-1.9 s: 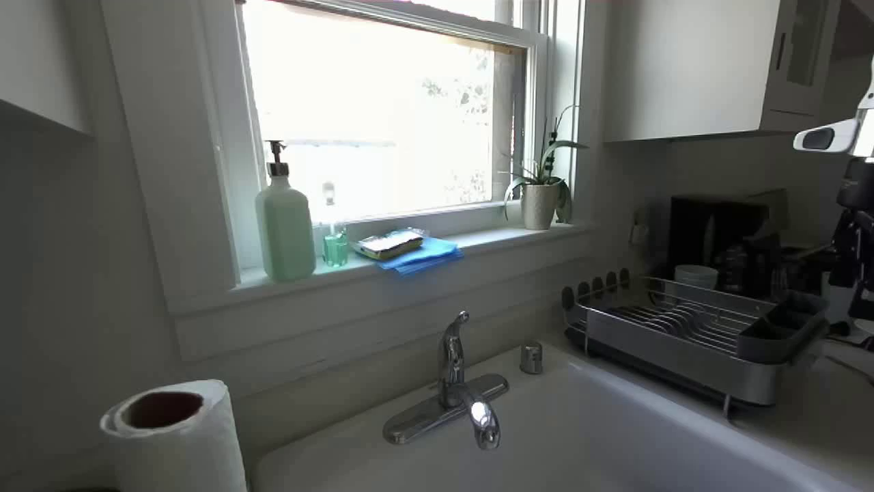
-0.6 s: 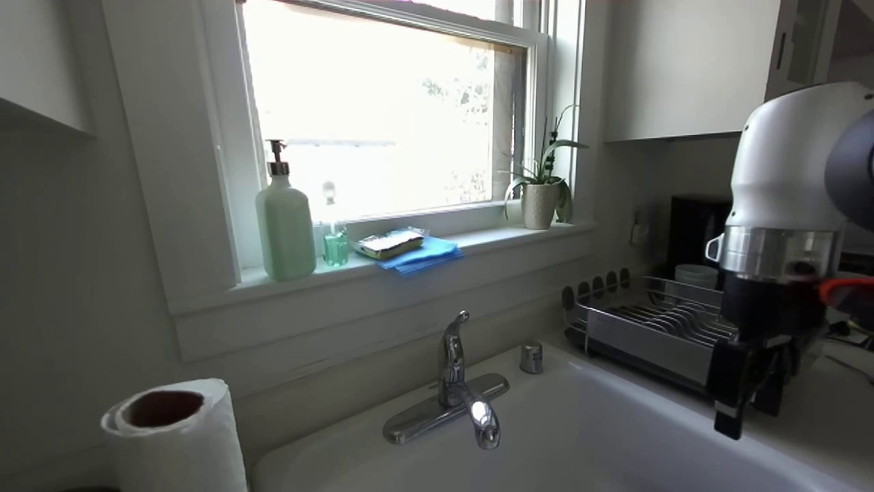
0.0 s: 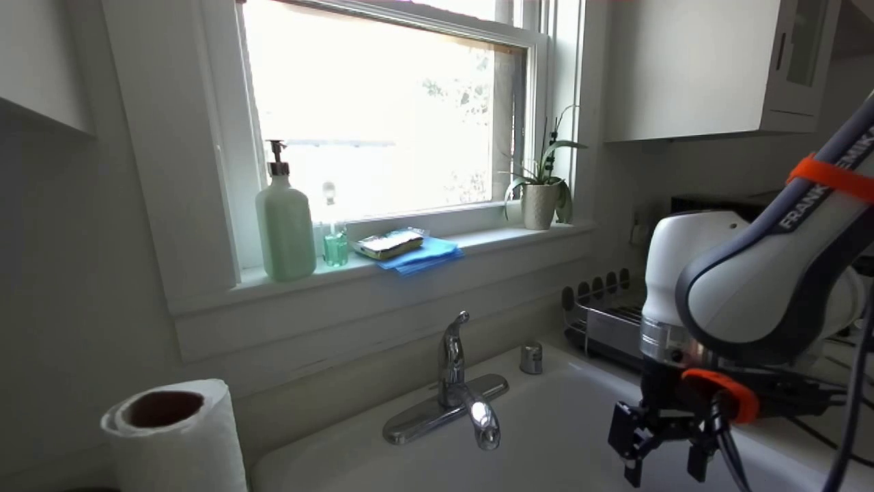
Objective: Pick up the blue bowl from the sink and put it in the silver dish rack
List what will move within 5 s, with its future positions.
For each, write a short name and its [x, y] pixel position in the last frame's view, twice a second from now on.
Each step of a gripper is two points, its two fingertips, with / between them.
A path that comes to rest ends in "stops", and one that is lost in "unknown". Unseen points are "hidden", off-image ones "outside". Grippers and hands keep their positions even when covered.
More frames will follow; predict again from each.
blue bowl: hidden hidden hidden hidden hidden hidden [614, 448] [606, 395] [597, 373] [584, 299] [602, 272]
gripper: [694, 475]/[635, 480] [677, 486]/[619, 491] outside outside outside outside [565, 441]/[562, 441] [564, 374]/[561, 373] [555, 354]/[552, 353] [556, 274]/[554, 273] [585, 245]/[584, 243]

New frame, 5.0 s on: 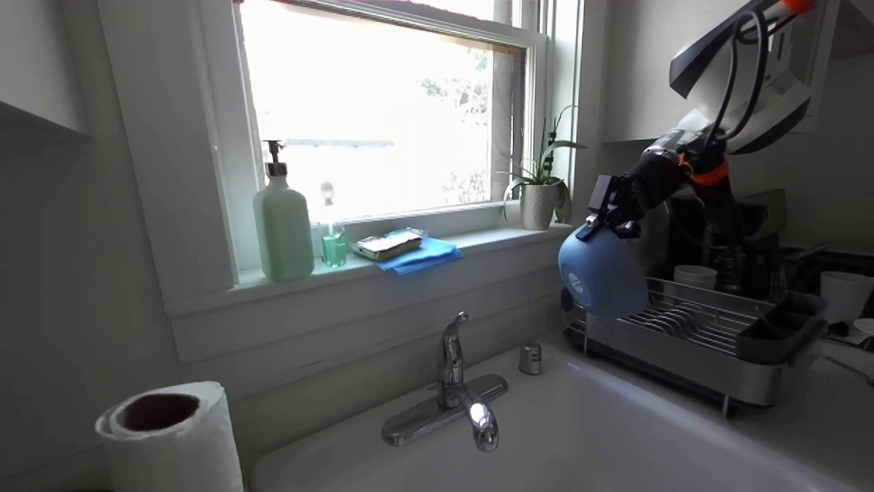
blue bowl: [602, 272] [609, 260] [632, 266] [629, 275] [617, 275] [614, 280] [615, 288] [623, 306] stops
gripper: [585, 245]/[584, 243] [591, 235]/[590, 233] [633, 231]/[633, 229] [629, 250]/[629, 248] [614, 251]/[614, 249] [614, 254]/[614, 252] [611, 268]/[611, 266] [613, 278]/[611, 268] [620, 275]/[616, 251] [618, 264]/[609, 237] [599, 275]/[583, 249]

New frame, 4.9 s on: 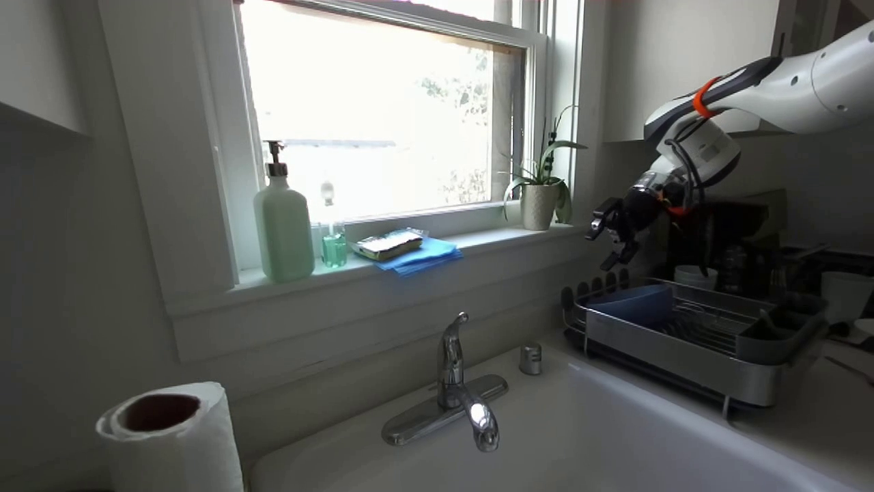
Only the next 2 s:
gripper: [606, 271]/[591, 244] [562, 290]/[539, 267] [577, 270]/[547, 259] [616, 248]/[579, 247] [651, 229]/[609, 233]

